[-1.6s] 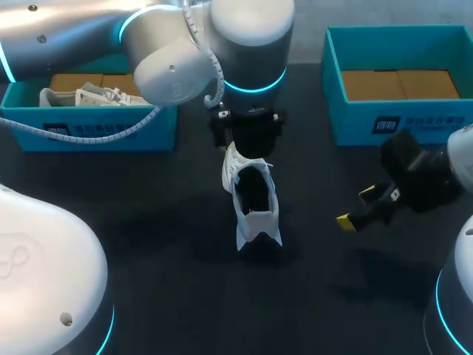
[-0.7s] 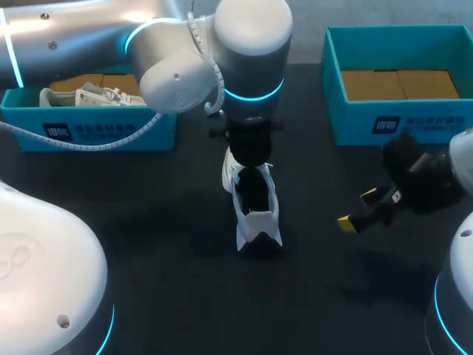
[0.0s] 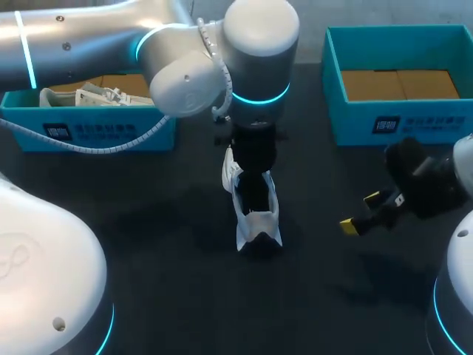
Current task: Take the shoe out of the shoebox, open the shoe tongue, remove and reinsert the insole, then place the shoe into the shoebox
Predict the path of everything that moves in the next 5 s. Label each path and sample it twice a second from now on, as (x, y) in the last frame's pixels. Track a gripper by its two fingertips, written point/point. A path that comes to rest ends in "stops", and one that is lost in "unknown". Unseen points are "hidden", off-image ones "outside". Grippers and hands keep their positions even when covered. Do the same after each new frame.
robot's left gripper: (254, 161)/(243, 163) (256, 159)/(245, 160) (255, 171)/(245, 171) (254, 176)/(244, 177) (257, 169)/(247, 170) (253, 188)/(245, 189) (257, 166)/(245, 167) (260, 173)/(249, 175) (269, 152)/(240, 170) (265, 151)/(235, 171) (265, 151)/(235, 172)

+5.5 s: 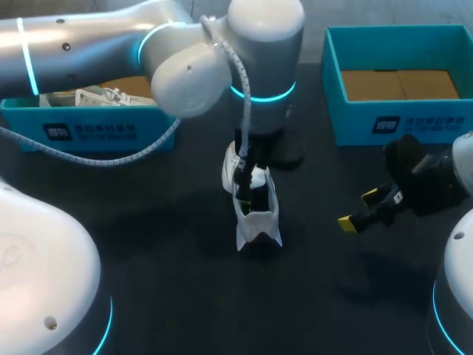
beige and white sneaker: (252, 195) (252, 195) (252, 195) (252, 195) (252, 195) (251, 193) (247, 186) (241, 166) (234, 143) (225, 122) (207, 110)
robot's left gripper: (260, 170)/(246, 201) (258, 183)/(250, 220) (259, 207)/(257, 246) (261, 217)/(261, 254) (263, 226)/(263, 256) (255, 231)/(256, 251) (255, 241)/(255, 246) (248, 216)/(249, 221) (243, 187)/(243, 193) (242, 184)/(242, 189) (214, 158)/(214, 163)

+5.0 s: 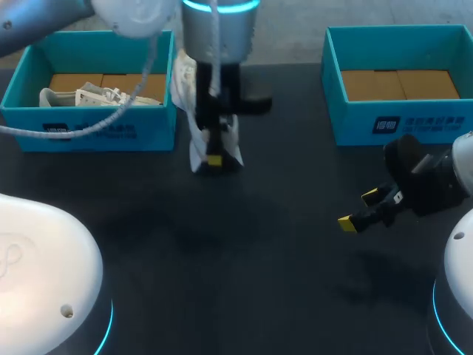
beige and white sneaker: (207, 110) (164, 94) (133, 85) (117, 75) (105, 64) (59, 43) (44, 29) (49, 19) (55, 12) (57, 10) (59, 13)
robot's left gripper: (214, 158)/(214, 163) (158, 128)/(156, 132) (114, 117)/(112, 120) (105, 111)/(102, 114) (96, 98)/(94, 102) (47, 79)/(45, 83) (28, 63)/(25, 66) (33, 50)/(30, 53) (43, 36)/(41, 39) (44, 34)/(42, 37) (36, 31)/(33, 34)

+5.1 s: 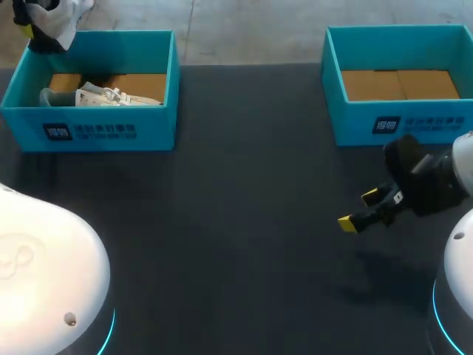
beige and white sneaker: (60, 13) (67, 17) (74, 21) (77, 27) (78, 28) (78, 30) (72, 31) (76, 30) (86, 40) (92, 50) (100, 61)
robot's left gripper: (33, 33)/(29, 35) (27, 31)/(22, 32) (17, 29)/(10, 28) (15, 25)/(8, 24) (15, 25)/(9, 24) (16, 26)/(9, 24) (10, 24)/(4, 22) (17, 24)/(11, 22) (29, 34)/(23, 32) (37, 45)/(31, 44) (47, 58)/(42, 56)

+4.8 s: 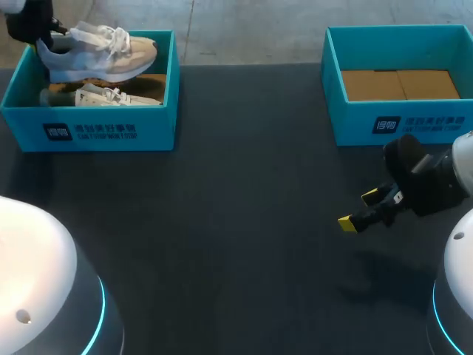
beige and white sneaker: (97, 56) (105, 68) (109, 74) stops
robot's left gripper: (43, 52)/(38, 50) (52, 63)/(47, 62) (58, 70)/(53, 68) (61, 72)/(56, 70) (63, 73)/(56, 70) (71, 66)/(46, 57) (64, 49)/(40, 44) (58, 48)/(24, 42) (58, 50)/(23, 44) (58, 57)/(25, 52) (54, 79)/(21, 74)

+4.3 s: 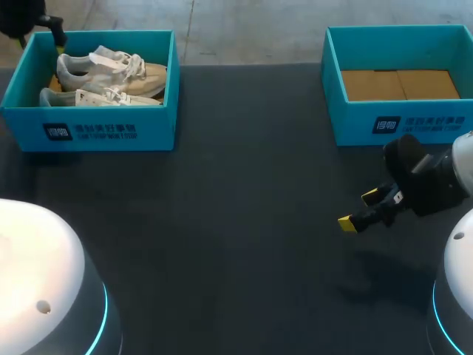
white sneaker with black patches: (100, 106) (100, 106) (100, 106) (100, 106) (100, 106) (100, 106) (99, 106) (97, 105) (95, 97) (86, 82) (71, 73)
robot's left gripper: (59, 52)/(25, 46) (54, 69)/(20, 64) (56, 89)/(23, 85) (56, 97)/(27, 94) (57, 106)/(33, 104) (56, 110)/(37, 109) (55, 113)/(39, 112) (49, 112)/(40, 111) (42, 99)/(36, 98) (31, 83)/(25, 82) (17, 63)/(13, 62)

